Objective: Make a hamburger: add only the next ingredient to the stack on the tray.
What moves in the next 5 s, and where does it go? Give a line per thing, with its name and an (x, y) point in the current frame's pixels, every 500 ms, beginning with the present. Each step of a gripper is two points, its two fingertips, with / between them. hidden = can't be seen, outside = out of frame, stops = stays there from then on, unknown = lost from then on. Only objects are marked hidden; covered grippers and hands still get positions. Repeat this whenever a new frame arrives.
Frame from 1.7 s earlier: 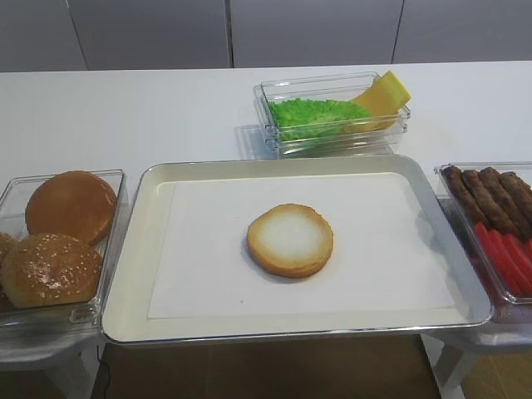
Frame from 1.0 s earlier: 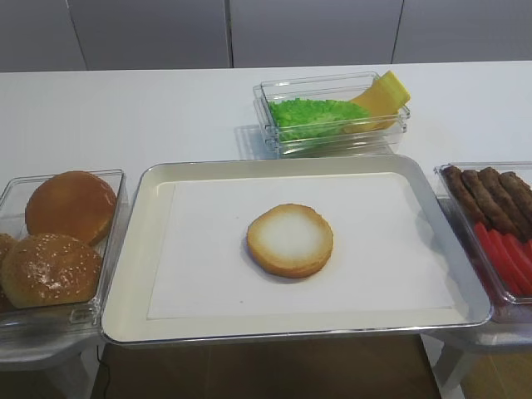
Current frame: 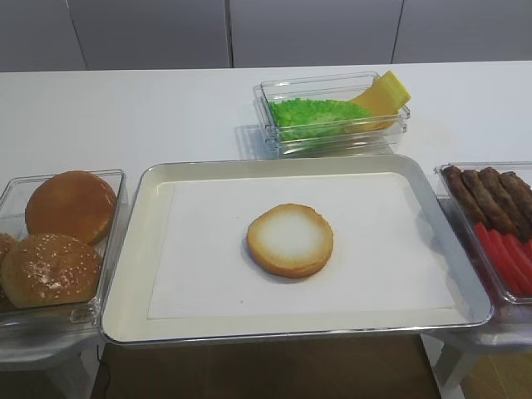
red tomato slice: (497, 259) (497, 259) (497, 259) (497, 259) (497, 259) (497, 259) (497, 259) (497, 259) (498, 258) (498, 256) (485, 222)
robot's right gripper: outside outside outside (511, 164)/outside (469, 229)/(506, 220) (464, 233)/(494, 225) (464, 238)/(491, 229) (471, 237)/(488, 231) (477, 235)/(483, 233) (480, 225)/(486, 223) (498, 195)/(504, 194)

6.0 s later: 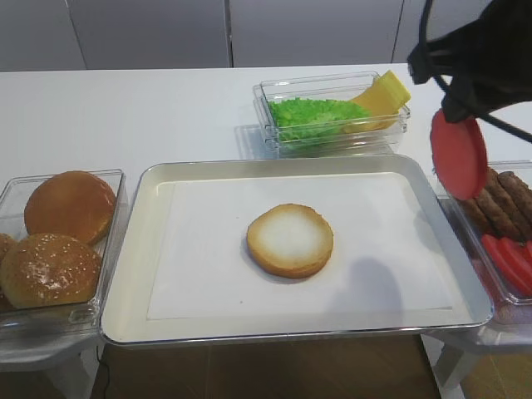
red tomato slice: (459, 154) (383, 177) (324, 197) (320, 205) (317, 212) (295, 233) stops
robot's right gripper: (446, 110)/(453, 109) (334, 151)/(339, 149) (309, 169)/(313, 167) (304, 178)/(308, 176) (289, 188)/(306, 181) (279, 202)/(316, 189) (353, 156)/(392, 147) (523, 140)/outside outside outside outside

